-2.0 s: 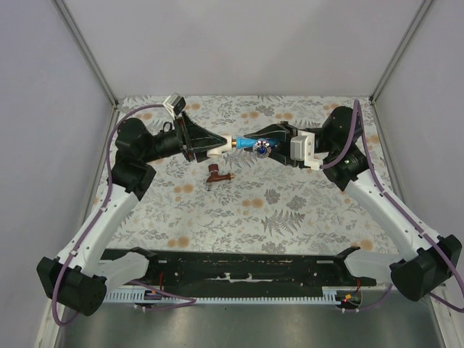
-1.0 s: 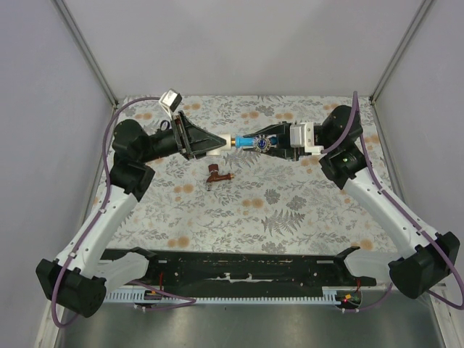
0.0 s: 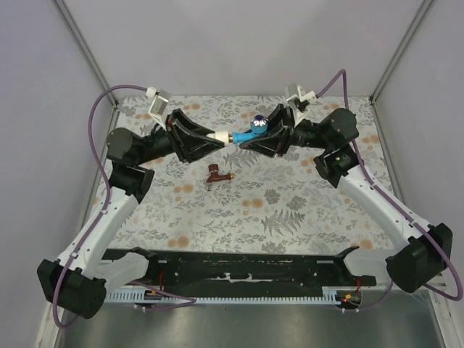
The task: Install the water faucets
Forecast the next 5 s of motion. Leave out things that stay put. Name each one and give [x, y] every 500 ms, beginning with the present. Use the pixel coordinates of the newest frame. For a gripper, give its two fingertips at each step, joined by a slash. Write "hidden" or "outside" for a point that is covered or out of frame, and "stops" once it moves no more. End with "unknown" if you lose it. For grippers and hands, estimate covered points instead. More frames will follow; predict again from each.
blue faucet: [253, 131] [244, 144] [234, 150] [228, 145] [238, 152] [245, 157] [244, 163] [240, 172] stops
white elbow pipe fitting: [218, 139] [212, 154] [206, 164] [203, 159] [212, 162] [216, 166] [214, 164] [211, 167] [208, 168] [210, 166] [212, 167]
robot's left gripper: [224, 137]/[225, 144] [217, 149]/[220, 161] [209, 161]/[214, 171] [201, 154]/[209, 160] [212, 162]/[216, 162] [219, 166]/[221, 165] [218, 162]/[220, 165] [213, 162]/[217, 171] [210, 165]/[215, 172] [210, 166]/[216, 168] [211, 168]/[216, 165]
robot's right gripper: [240, 144]/[240, 136] [234, 157]/[233, 155] [228, 163]/[231, 163] [248, 159]/[259, 144] [254, 173]/[262, 147] [248, 171]/[251, 148] [244, 164]/[245, 158] [239, 167]/[239, 164] [247, 161]/[254, 151] [256, 175]/[266, 155] [248, 188]/[254, 159]

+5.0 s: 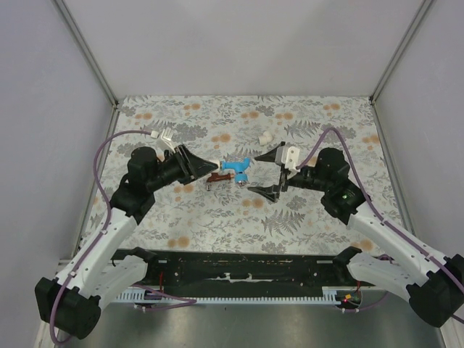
blue faucet: [237, 170] [239, 168] [241, 170] [237, 174] [233, 178] [231, 177] [231, 171] [232, 167] stops
white elbow pipe fitting: [212, 167] [212, 167] [213, 168] [209, 174] [205, 180] [203, 181] [204, 178] [206, 176] stops
robot's left gripper: [211, 168]/[216, 165] [212, 168]/[216, 164] [214, 169]/[217, 165] [212, 168]/[217, 167] [205, 172]/[210, 182] [205, 179]/[209, 190] [205, 175]/[211, 178] [206, 176]/[209, 173] stops
robot's right gripper: [249, 187]/[254, 159] [243, 190]/[248, 161] [239, 186]/[244, 161] [237, 187]/[241, 165] [238, 182]/[240, 174] [239, 180]/[240, 175] [254, 173]/[263, 151] [236, 190]/[241, 162] [224, 188]/[229, 163] [222, 177]/[228, 158] [227, 170]/[227, 169]

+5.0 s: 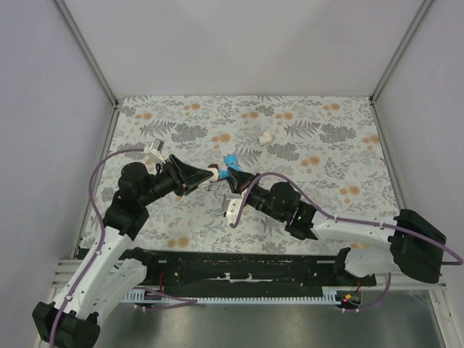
blue faucet: [231, 167] [233, 182] [236, 191] [239, 195] [241, 192] [236, 191] [231, 189] [227, 185] [227, 175] [235, 177] [237, 180]
white elbow pipe fitting: [209, 178] [211, 184] [211, 191] [210, 192] [209, 190] [206, 189] [202, 189] [199, 185] [200, 176] [206, 178] [207, 180]
robot's left gripper: [209, 177]/[212, 173] [209, 180]/[213, 187] [208, 190]/[212, 199] [210, 189]/[213, 195] [211, 186]/[213, 193] [207, 184]/[210, 196] [203, 188]/[206, 199] [198, 182]/[204, 190] [197, 176]/[203, 178] [204, 177]/[207, 177] [207, 179]/[210, 179]
robot's right gripper: [228, 170]/[228, 170] [231, 183]/[231, 181] [238, 199]/[239, 179] [249, 207]/[252, 178] [238, 202]/[240, 181] [233, 197]/[234, 191] [229, 198]/[229, 195] [244, 182]/[254, 162] [242, 203]/[246, 173] [236, 193]/[242, 162] [234, 182]/[237, 171]

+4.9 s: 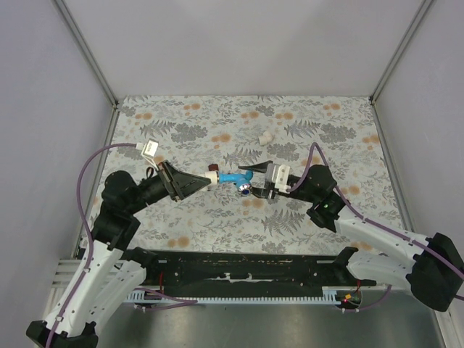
blue faucet: [239, 181] [230, 177] [224, 175] [225, 174] [236, 173] [241, 175] [238, 181] [232, 190] [230, 191] [229, 188] [228, 183]
white elbow pipe fitting: [208, 180] [202, 183] [197, 185] [200, 183] [208, 180] [212, 181] [210, 184] [205, 190] [202, 191] [203, 188] [203, 185]
robot's left gripper: [207, 179]/[210, 179] [202, 175]/[207, 180] [196, 184]/[202, 193] [196, 180]/[201, 183] [208, 180]/[209, 179] [212, 181]/[213, 179] [213, 179]/[215, 180] [202, 189]/[206, 198] [203, 190]/[207, 198] [201, 188]/[207, 191] [199, 184]/[205, 184]
robot's right gripper: [234, 183]/[237, 169] [232, 184]/[233, 178] [226, 189]/[228, 187] [246, 186]/[254, 161] [248, 194]/[254, 164] [241, 189]/[244, 162] [240, 179]/[240, 174] [229, 188]/[229, 186] [240, 169]/[245, 164] [247, 174]/[251, 163] [251, 181]/[251, 163]

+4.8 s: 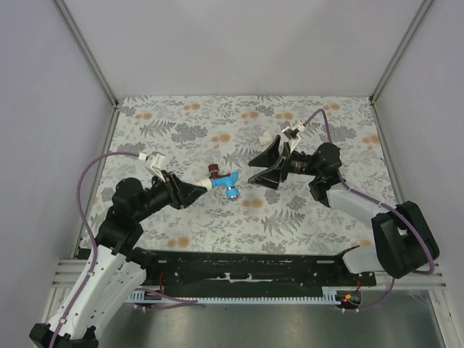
blue faucet: [228, 184] [229, 181] [230, 177] [239, 179] [241, 181] [242, 183] [244, 185] [242, 182] [240, 179] [243, 177] [245, 175]
white elbow pipe fitting: [203, 186] [204, 182] [204, 179] [210, 180] [211, 182] [211, 185] [212, 187] [211, 187] [210, 188] [213, 186] [215, 185]
robot's left gripper: [200, 186]/[205, 188] [199, 181]/[204, 180] [202, 181]/[206, 179] [209, 182]/[212, 179] [215, 182]/[217, 180] [216, 180]/[218, 177] [213, 186]/[215, 192] [209, 196]/[211, 206] [209, 190]/[211, 196] [215, 186]/[216, 188] [217, 187]/[217, 185]
robot's right gripper: [249, 179]/[249, 163] [252, 182]/[250, 162] [254, 191]/[253, 164] [248, 203]/[251, 171] [247, 201]/[251, 170] [245, 194]/[248, 172] [244, 190]/[245, 182] [242, 197]/[243, 191] [259, 192]/[268, 166] [263, 202]/[268, 169] [260, 201]/[261, 167]

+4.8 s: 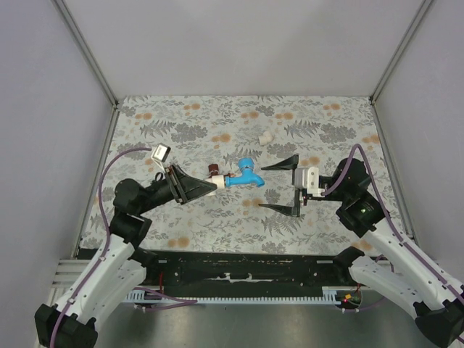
blue faucet: [245, 175] [246, 177] [246, 177] [244, 177] [237, 186] [235, 198] [240, 188] [245, 182] [247, 180] [249, 181] [249, 183]
white elbow pipe fitting: [215, 185] [215, 185] [215, 186] [215, 186] [211, 192] [207, 199] [211, 191] [216, 186] [217, 182] [220, 180] [220, 178]
robot's left gripper: [216, 185]/[216, 184] [217, 187]/[217, 185] [218, 187]/[218, 185] [219, 189]/[219, 187] [212, 194]/[214, 200] [207, 198]/[209, 207] [212, 192]/[214, 195] [217, 188]/[217, 187] [219, 185]/[219, 183] [222, 183]/[223, 180] [223, 181]/[224, 177]
robot's right gripper: [260, 203]/[261, 170] [254, 202]/[253, 168] [248, 197]/[247, 169] [246, 178]/[246, 172] [239, 186]/[239, 180] [241, 188]/[243, 176] [258, 194]/[263, 164] [259, 202]/[264, 171] [263, 198]/[271, 168] [261, 196]/[267, 165] [257, 201]/[260, 170]

